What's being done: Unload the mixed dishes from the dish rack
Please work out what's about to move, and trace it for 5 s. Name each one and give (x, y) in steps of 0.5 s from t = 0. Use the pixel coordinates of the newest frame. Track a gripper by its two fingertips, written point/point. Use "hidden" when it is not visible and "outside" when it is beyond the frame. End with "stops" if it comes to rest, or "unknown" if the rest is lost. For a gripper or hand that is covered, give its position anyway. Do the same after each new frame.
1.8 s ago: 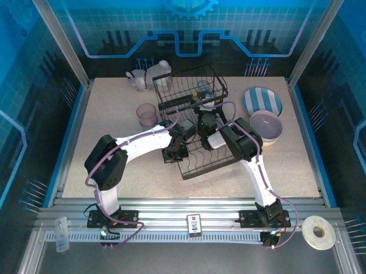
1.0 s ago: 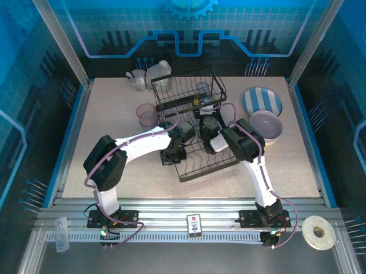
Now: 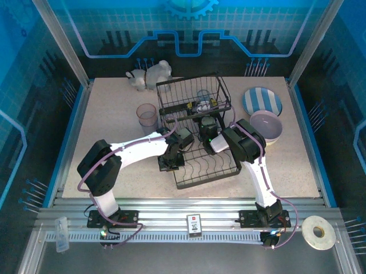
black wire dish rack: (197, 130) (198, 131) (200, 133) (201, 134) (204, 135) (207, 136) (206, 136) (205, 136) (203, 136) (201, 134) (200, 131)
clear plastic cup: (203, 99) (204, 101) (205, 103) (205, 104) (207, 108) (208, 110) (208, 111) (203, 111) (201, 111) (198, 109) (194, 106)
robot's right gripper: (192, 103)/(211, 100) (196, 101)/(208, 100) (196, 106)/(209, 104) (198, 108)/(211, 106) (200, 113)/(212, 112) (198, 113)/(210, 114) (196, 114)/(209, 114) (194, 116)/(206, 113) (193, 116)/(204, 111) (190, 115)/(201, 109) (188, 112)/(199, 105)

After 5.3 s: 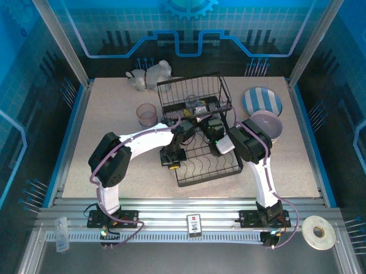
black wire dish rack: (199, 129) (198, 128) (203, 132) (204, 129) (203, 121) stops
clear plastic cup: (192, 104) (189, 104) (194, 108) (189, 108) (183, 115) (188, 119) (194, 122) (201, 128) (212, 130) (226, 123) (234, 123)
robot's left gripper: (174, 168)/(174, 168) (172, 166)/(173, 166) (173, 168)/(173, 168) (175, 165)/(175, 165) (177, 159)/(177, 159) (175, 156)/(175, 156) (175, 156)/(176, 155) (171, 152)/(182, 150) (160, 153)/(179, 148) (160, 137)/(175, 133) (187, 127)/(200, 143)
robot's right gripper: (186, 110)/(197, 103) (184, 109)/(195, 102) (190, 114)/(201, 107) (185, 113)/(196, 105) (178, 120)/(187, 111) (185, 125)/(195, 116) (189, 127)/(200, 117) (197, 138)/(208, 130) (202, 137)/(214, 130) (217, 121)/(229, 120) (234, 113)/(237, 124)

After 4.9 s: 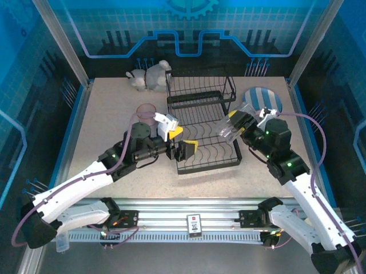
clear plastic cup: (235, 123) (232, 125) (230, 124) (221, 119) (188, 109) (141, 96) (144, 101) (145, 105) (146, 110) stops
robot's left gripper: (183, 130)/(197, 142) (201, 121)/(212, 139) (207, 115)/(214, 126) (214, 119)/(214, 119) (157, 97)/(158, 97) (127, 102)/(128, 102) (132, 105)/(133, 104) (132, 108)/(133, 108) (135, 112)/(135, 112) (126, 111)/(146, 107) (109, 107)/(131, 100)
robot's right gripper: (232, 114)/(237, 123) (234, 113)/(232, 125) (232, 112)/(229, 124) (230, 111)/(227, 125) (241, 99)/(247, 107) (222, 110)/(240, 108) (223, 115)/(243, 110) (219, 119)/(237, 113) (219, 119)/(237, 113) (222, 119)/(240, 113) (232, 113)/(256, 107)

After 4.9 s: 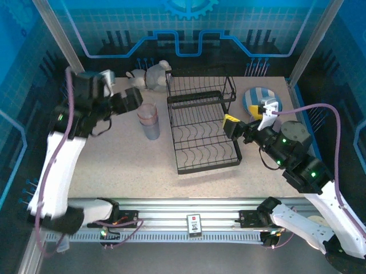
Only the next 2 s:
purple bowl: (266, 126) (266, 126) (266, 126) (264, 121) (262, 116)
pale yellow bowl: hidden hidden (264, 132) (262, 127) (260, 122)
robot's left gripper: (115, 103)/(138, 96) (105, 139)/(126, 133) (106, 144)/(126, 138) (107, 134)/(126, 128) (111, 132)/(130, 128)
robot's right gripper: (227, 115)/(249, 108) (236, 127)/(260, 124) (250, 141)/(272, 142) (245, 140)/(265, 139) (240, 132)/(259, 130)

